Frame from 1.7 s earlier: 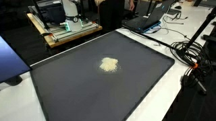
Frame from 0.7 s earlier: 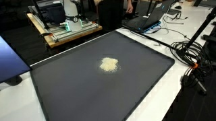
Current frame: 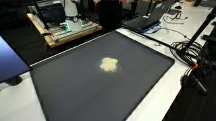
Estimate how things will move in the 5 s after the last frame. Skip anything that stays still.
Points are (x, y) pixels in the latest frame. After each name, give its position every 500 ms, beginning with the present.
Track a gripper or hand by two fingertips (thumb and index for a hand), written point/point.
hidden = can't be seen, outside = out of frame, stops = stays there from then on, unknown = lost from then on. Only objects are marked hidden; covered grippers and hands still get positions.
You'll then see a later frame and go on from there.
thin wooden stick: hidden hidden hidden hidden hidden (118, 11) (119, 11) (120, 17) (119, 40) (120, 48) (122, 53)
human hand on the right: (124, 2)/(127, 3) outside outside outside (123, 14)/(124, 16) (127, 12)/(127, 13) (129, 8)/(130, 10) outside outside outside (124, 7)/(125, 9)
gripper: outside outside outside outside outside outside (119, 4)/(120, 5) (121, 10)/(121, 10) (120, 36)/(120, 36) (122, 47)/(123, 46) (124, 50)/(125, 50)

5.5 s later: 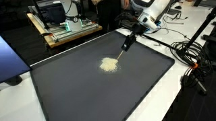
thin wooden stick: (121, 53) (121, 52) (119, 50) (114, 49) hidden hidden hidden (106, 61) (107, 64) (105, 64) (103, 65)
gripper: (123, 50)/(124, 50) (123, 49)/(124, 49) (119, 47)/(120, 46) (114, 46)/(115, 45) (110, 50)/(112, 48) (109, 50)/(110, 49) (102, 55)/(104, 53) (102, 60)/(103, 58) (102, 64)/(103, 63) (97, 67)/(98, 66) (98, 65)/(99, 63)

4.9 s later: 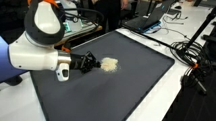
thin wooden stick: (103, 65) (103, 63) (102, 60) (102, 57) (101, 53) (102, 50) (104, 49) (107, 45) (108, 43) (108, 40) (111, 39)
gripper: (98, 65)/(99, 64) (99, 63)/(99, 62) (97, 59)/(98, 57) (98, 55)/(99, 53) (97, 51)/(99, 50) (99, 47)/(101, 46) (102, 46)/(103, 45) (105, 43)/(106, 42) (108, 38)/(109, 38) (108, 37)/(108, 36) (111, 33)/(112, 33)

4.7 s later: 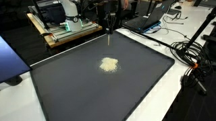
thin wooden stick: (109, 38) (113, 39) (114, 40) (116, 42) (116, 47) (114, 52) (113, 55) stops
gripper: (108, 34)/(109, 34) (114, 35)/(115, 35) (114, 36)/(115, 36) (117, 38)/(117, 37) (116, 43)/(116, 43) (114, 48)/(115, 48) (113, 52)/(114, 51) (113, 55)/(114, 54) stops

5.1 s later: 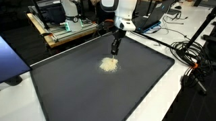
thin wooden stick: (113, 57) (114, 55) (117, 50) (119, 47) (120, 49) (123, 51) (124, 52) (125, 51) (125, 51) (120, 49) (115, 50)
human hand on the left: outside outside outside (100, 0)/(97, 2) (103, 1)/(100, 3) (105, 0)/(102, 2) (104, 0)/(101, 2) (102, 1)/(99, 2) (100, 1)/(97, 3) (98, 1)/(95, 3) outside
gripper: (114, 55)/(114, 54) (114, 51)/(115, 51) (118, 45)/(118, 45) (120, 42)/(120, 42) (123, 44)/(123, 45) (126, 48)/(126, 48) (127, 51)/(127, 51) (128, 51)/(128, 51) (128, 48)/(128, 48) (122, 46)/(122, 45) (115, 46)/(116, 45)

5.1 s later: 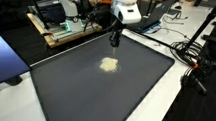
thin wooden stick: (114, 50) (114, 50) (112, 50) (110, 54) (110, 60) (108, 64) (106, 65) (103, 59) (101, 53) (102, 49) (103, 46)
gripper: (113, 47)/(114, 45) (113, 47)/(114, 46) (111, 48)/(112, 46) (105, 52)/(106, 51) (105, 60)/(106, 58) (103, 65)/(104, 63) (100, 65)/(101, 63) (98, 58)/(99, 56) (95, 52)/(97, 50) (98, 46)/(99, 45) (99, 43)/(101, 42)

